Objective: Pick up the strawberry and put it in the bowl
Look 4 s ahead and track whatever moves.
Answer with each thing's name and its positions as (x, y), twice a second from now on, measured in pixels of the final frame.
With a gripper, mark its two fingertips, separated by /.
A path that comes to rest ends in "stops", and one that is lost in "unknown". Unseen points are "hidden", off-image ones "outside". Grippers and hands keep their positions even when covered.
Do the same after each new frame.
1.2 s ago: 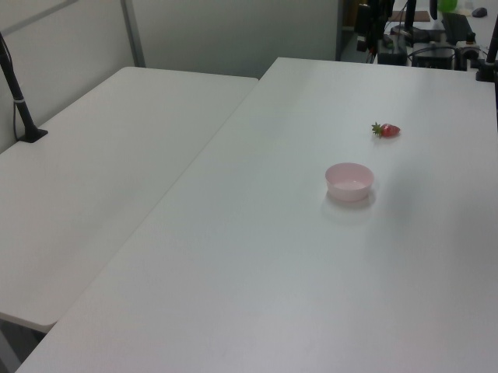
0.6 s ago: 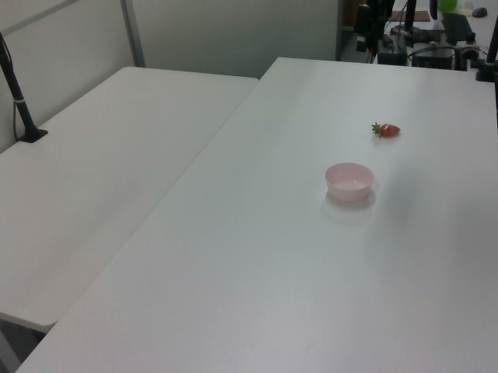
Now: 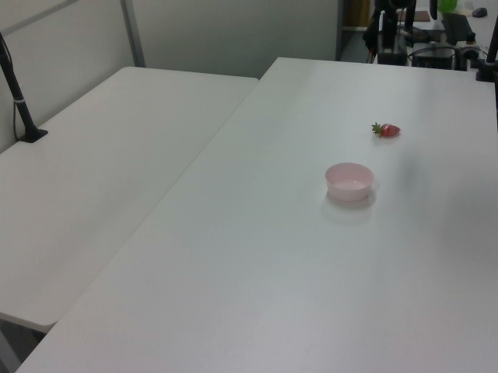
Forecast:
red strawberry: (387, 131) (387, 131) (387, 131) (383, 131) (364, 132) (348, 148) (349, 171) (353, 179) (353, 179)
gripper: (388, 48)/(387, 62) (393, 89)/(394, 106) (388, 122)/(389, 139) (386, 131)/(386, 139) (367, 129)/(367, 137) (345, 156)/(341, 165) (348, 163)/(343, 176) (352, 112)/(339, 132) (381, 46)/(362, 58)

